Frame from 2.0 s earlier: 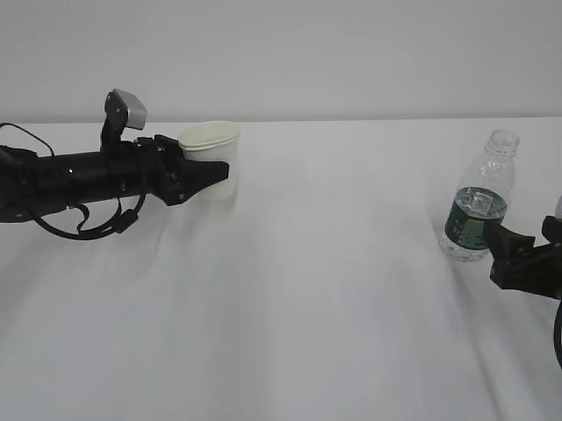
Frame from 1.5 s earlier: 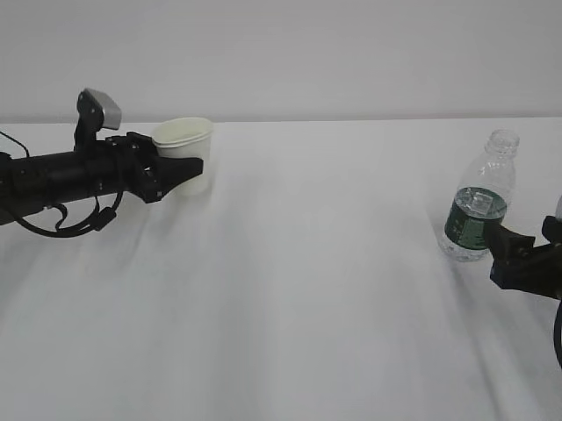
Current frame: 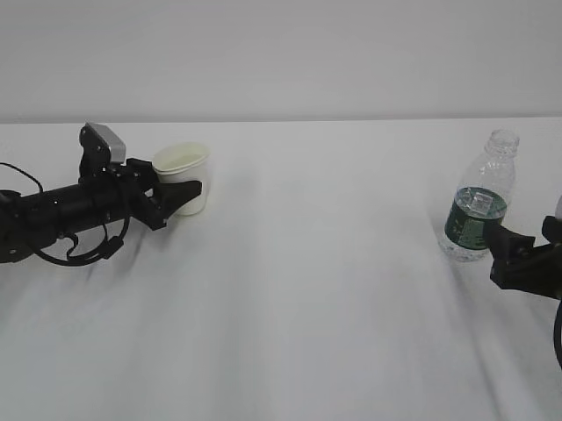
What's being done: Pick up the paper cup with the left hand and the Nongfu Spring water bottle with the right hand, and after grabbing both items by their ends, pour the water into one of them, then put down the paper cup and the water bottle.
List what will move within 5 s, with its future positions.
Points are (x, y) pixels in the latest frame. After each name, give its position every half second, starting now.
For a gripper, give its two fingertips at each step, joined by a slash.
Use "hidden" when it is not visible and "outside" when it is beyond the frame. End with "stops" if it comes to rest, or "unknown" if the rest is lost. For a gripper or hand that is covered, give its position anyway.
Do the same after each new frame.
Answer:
robot's left gripper: (185, 172)/(200, 186) (185, 176)/(200, 190) (183, 175)/(202, 190) (181, 174)/(204, 193) (168, 173)/(191, 191) (150, 179)/(175, 196) (102, 163)/(134, 171) (67, 147)/(102, 149) (42, 131)/(79, 132) (8, 95)/(49, 95) outside/(1, 58)
robot's right gripper: (487, 231)/(538, 226) (487, 231)/(538, 226) (487, 231)/(538, 226) (486, 235)/(537, 229) (485, 237)/(537, 231) (485, 237)/(536, 231) (485, 236)/(536, 232) (495, 206)/(548, 204) (506, 193)/(560, 192) (524, 183)/outside (559, 181)/outside

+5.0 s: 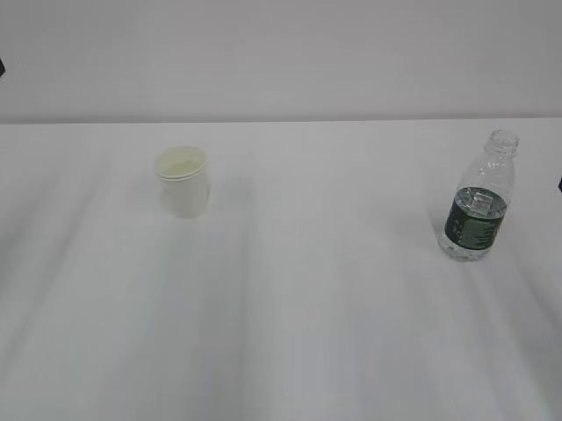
robot's right gripper: (560, 180)/outside outside outside outside stops

